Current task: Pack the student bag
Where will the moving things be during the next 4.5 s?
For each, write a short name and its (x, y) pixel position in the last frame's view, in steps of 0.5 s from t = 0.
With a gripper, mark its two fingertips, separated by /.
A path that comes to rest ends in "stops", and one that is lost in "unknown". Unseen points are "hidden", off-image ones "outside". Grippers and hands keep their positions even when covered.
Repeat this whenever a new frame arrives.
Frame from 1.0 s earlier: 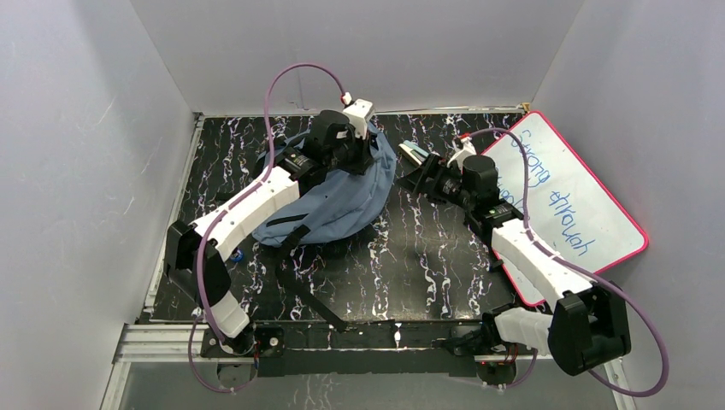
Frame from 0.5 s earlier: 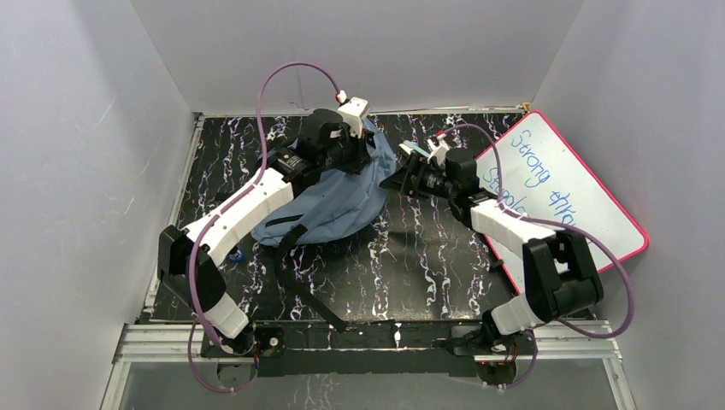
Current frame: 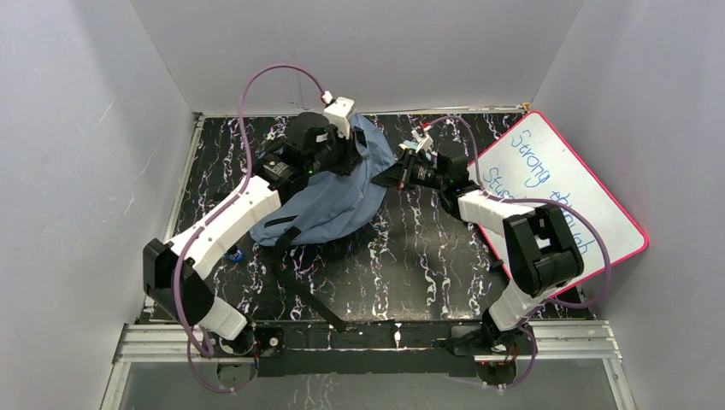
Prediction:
blue backpack: (327, 186) (365, 164) (397, 152) (404, 157) (398, 164) (362, 188) (335, 207) stops
robot's left gripper: (358, 156)/(362, 157) (302, 128)/(327, 132) (270, 128)/(302, 130) (251, 121)/(285, 121) (238, 113)/(274, 113) (219, 113)/(257, 109) (211, 117)/(249, 112) (245, 141)/(278, 136) (251, 147)/(282, 140) (216, 162)/(247, 148)
robot's right gripper: (373, 178)/(373, 178) (398, 141)/(398, 141) (410, 121)/(410, 121) (414, 116)/(414, 116) (401, 120)/(401, 120) (321, 148)/(321, 148) (283, 207)/(284, 207) (297, 208)/(312, 197) (387, 153)/(415, 147) (446, 147)/(479, 149)

